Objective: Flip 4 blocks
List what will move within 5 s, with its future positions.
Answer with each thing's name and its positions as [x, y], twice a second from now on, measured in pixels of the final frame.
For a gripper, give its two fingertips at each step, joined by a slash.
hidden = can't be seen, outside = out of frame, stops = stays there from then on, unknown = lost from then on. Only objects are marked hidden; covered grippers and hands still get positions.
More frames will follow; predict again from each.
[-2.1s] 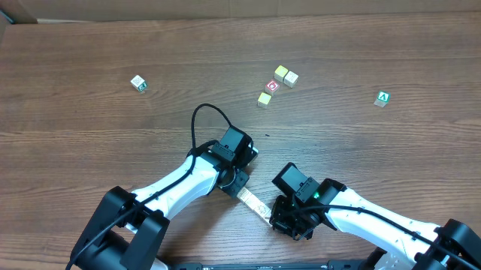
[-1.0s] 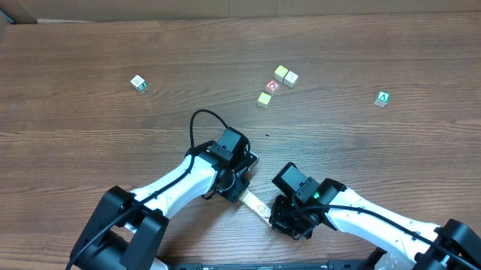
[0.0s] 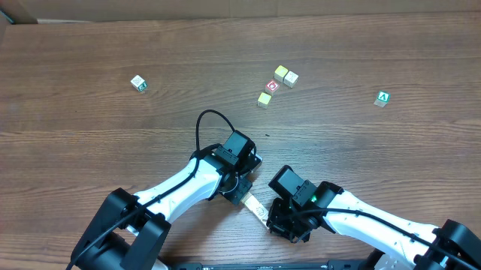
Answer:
robot's left gripper: [237, 190]/[237, 190] [238, 187]/[238, 187] [240, 183]/[240, 183] [242, 180]/[242, 180] [242, 180]/[242, 180] [242, 180]/[242, 180] [242, 180]/[242, 180] [244, 178]/[244, 178] [244, 177]/[244, 177] stops

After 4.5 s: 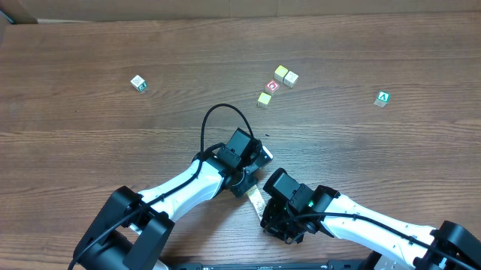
white wooden block: [252, 190] [252, 189] [252, 189] [252, 189] [254, 188] [255, 187] [255, 184] stops
robot's left gripper: [245, 176]/[245, 176] [245, 175]/[245, 175] [245, 174]/[245, 174] [247, 174]/[247, 174] [248, 173]/[248, 173] [249, 172]/[249, 172] [248, 171]/[248, 171] [234, 162]/[234, 162] [214, 122]/[214, 122] [117, 157]/[118, 157] [56, 258]/[71, 259]
robot's right gripper: [266, 231]/[266, 231] [267, 229]/[267, 229] [268, 227]/[268, 227] [267, 227]/[267, 227] [263, 227]/[263, 227] [263, 227]/[263, 227] [264, 227]/[264, 228] [274, 230]/[274, 230] [295, 197]/[297, 197] [308, 135]/[356, 134] [317, 135]/[371, 133]

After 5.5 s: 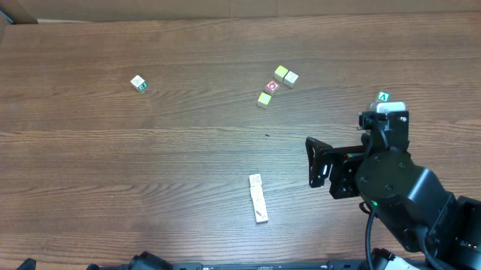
robot's left gripper: [37, 258]/[92, 262] [42, 265]/[97, 267] [58, 187]/[114, 177] [107, 152]/[153, 149] [123, 154]/[165, 151] [129, 159]/[170, 158] stops
robot's right gripper: [310, 141]/[362, 137] [307, 144]/[359, 139] [307, 144]/[358, 139] [307, 144]/[358, 139] [307, 144]/[358, 139] [307, 144]/[358, 139] [307, 144]/[358, 139] [308, 143]/[359, 139] [389, 70]/[430, 79] [374, 142]/[407, 145] [365, 147]/[402, 152]

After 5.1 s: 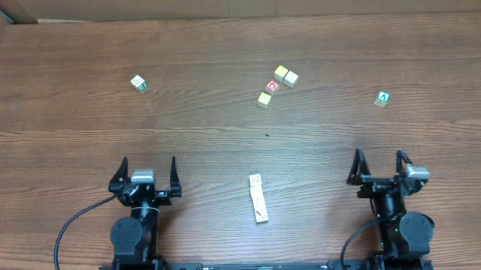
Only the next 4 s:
robot's right gripper: [359, 150]/[397, 151] [348, 154]/[389, 148] stops

